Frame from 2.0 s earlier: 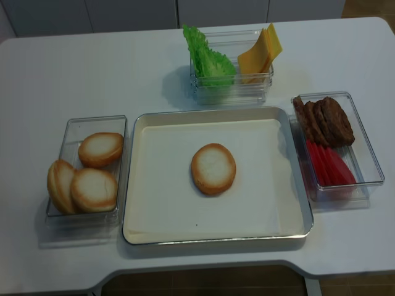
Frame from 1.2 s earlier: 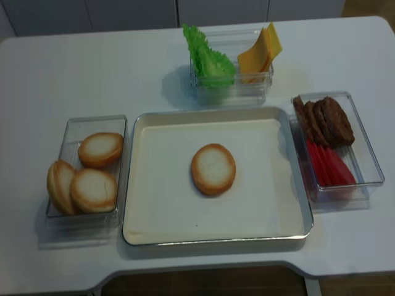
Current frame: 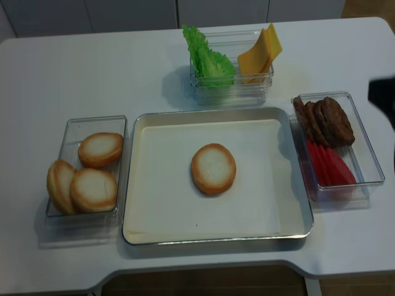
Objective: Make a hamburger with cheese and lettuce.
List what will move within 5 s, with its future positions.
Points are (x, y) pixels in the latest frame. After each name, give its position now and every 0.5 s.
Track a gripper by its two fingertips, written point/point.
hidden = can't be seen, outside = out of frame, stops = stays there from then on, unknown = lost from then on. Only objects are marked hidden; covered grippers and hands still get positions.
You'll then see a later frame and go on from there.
black robot gripper: outside outside outside (188, 15)/(196, 1) (175, 37)/(186, 16) (171, 53)/(184, 31) (168, 61)/(184, 37) (169, 64)/(186, 40) (172, 66)/(189, 42) (177, 62)/(191, 44) (185, 53)/(192, 43)

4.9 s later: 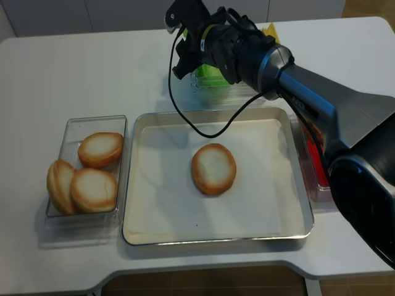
green lettuce leaf: (198, 53) (198, 53) (198, 53) (198, 53) (197, 51) (191, 40) (189, 25) (203, 5) (225, 21) (248, 42) (259, 77)
black robot gripper: (185, 53)/(192, 42) (188, 50)/(191, 46) (188, 51)/(191, 47) (188, 50)/(191, 47) (188, 45)/(190, 42) (185, 32)/(188, 29) (184, 12)/(187, 9) outside outside outside (250, 58)/(253, 55)

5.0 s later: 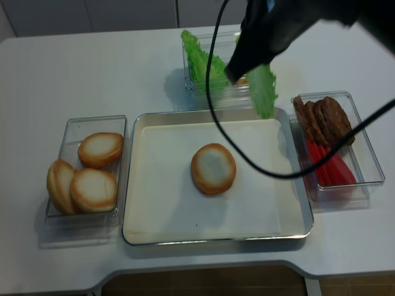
green lettuce leaf: (259, 77) (245, 112) (231, 147) (229, 152) (227, 154) (223, 160) (220, 160) (216, 159) (215, 163) stops
black robot gripper: (250, 58)/(253, 55) (232, 97)/(235, 95) (214, 136)/(217, 134) (209, 142)/(212, 140) (206, 145)/(209, 142) (201, 154)/(204, 152) (195, 155)/(198, 153) (190, 155)/(193, 153) (189, 164)/(193, 161) (189, 168)/(192, 166) (189, 168)/(192, 166)

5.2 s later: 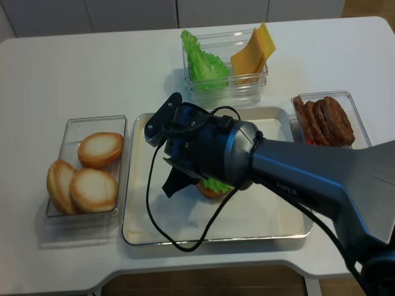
black robot gripper: (189, 168)/(192, 166) (185, 182)/(201, 161) (188, 187)/(211, 156) (184, 182)/(210, 151) (182, 175)/(209, 145) (188, 180)/(217, 150) (251, 135)/(281, 107) (333, 122)/(357, 96) (383, 125)/(394, 99) outside outside

